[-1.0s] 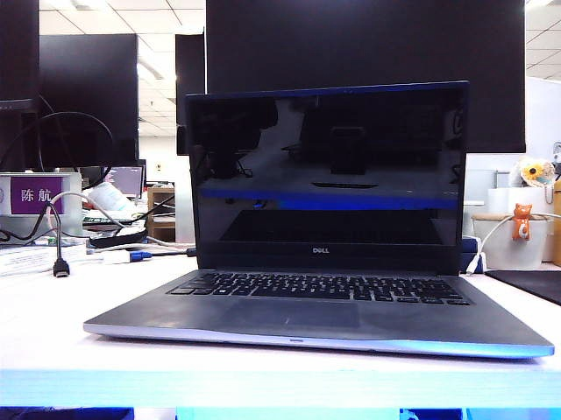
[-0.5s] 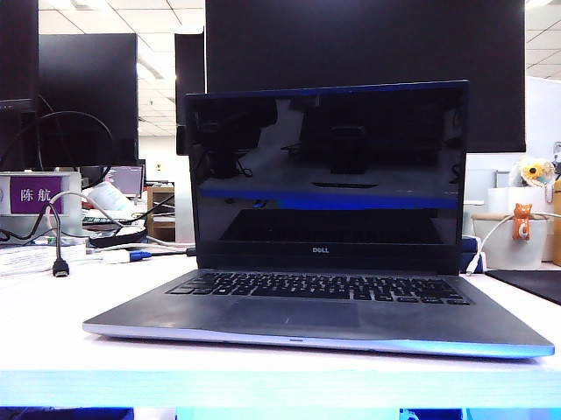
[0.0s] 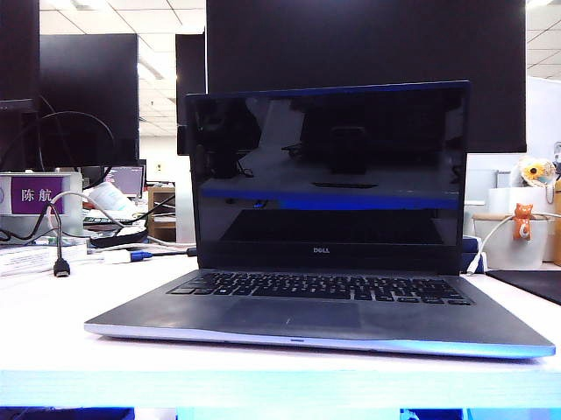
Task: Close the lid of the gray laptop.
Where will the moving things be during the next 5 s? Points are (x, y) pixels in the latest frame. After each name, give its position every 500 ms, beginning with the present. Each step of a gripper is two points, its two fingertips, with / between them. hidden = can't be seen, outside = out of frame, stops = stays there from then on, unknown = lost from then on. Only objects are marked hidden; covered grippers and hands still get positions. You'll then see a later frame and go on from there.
gray Dell laptop: (323, 224) (323, 224) (323, 224) (323, 224) (323, 223) (324, 222) (324, 224) (324, 226) (323, 242) (323, 247) (323, 261)
robot's left gripper: outside outside (142, 6)/(142, 6) (203, 41)/(203, 41) (235, 95)/(235, 95) (241, 113)/(241, 113) (251, 131)/(251, 131) (233, 122)/(233, 122) (228, 153)/(228, 153) (223, 171)/(223, 171) (220, 183)/(220, 183)
robot's right gripper: outside outside (536, 2)/(536, 2) (532, 16)/(532, 16) outside outside outside outside outside outside outside

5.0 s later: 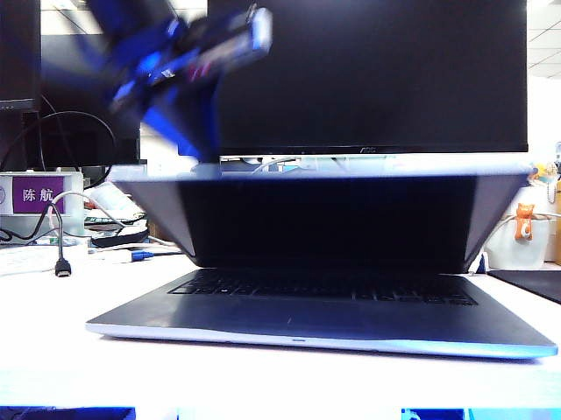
gray Dell laptop: (323, 262) (322, 273) (322, 284) (321, 294) (320, 307) stops
robot's left gripper: (220, 183)/(220, 183) (217, 185)/(217, 185) (214, 216)/(214, 216) (218, 230)/(218, 230) (201, 202)/(201, 202) (66, 1)/(66, 1) outside outside outside outside outside

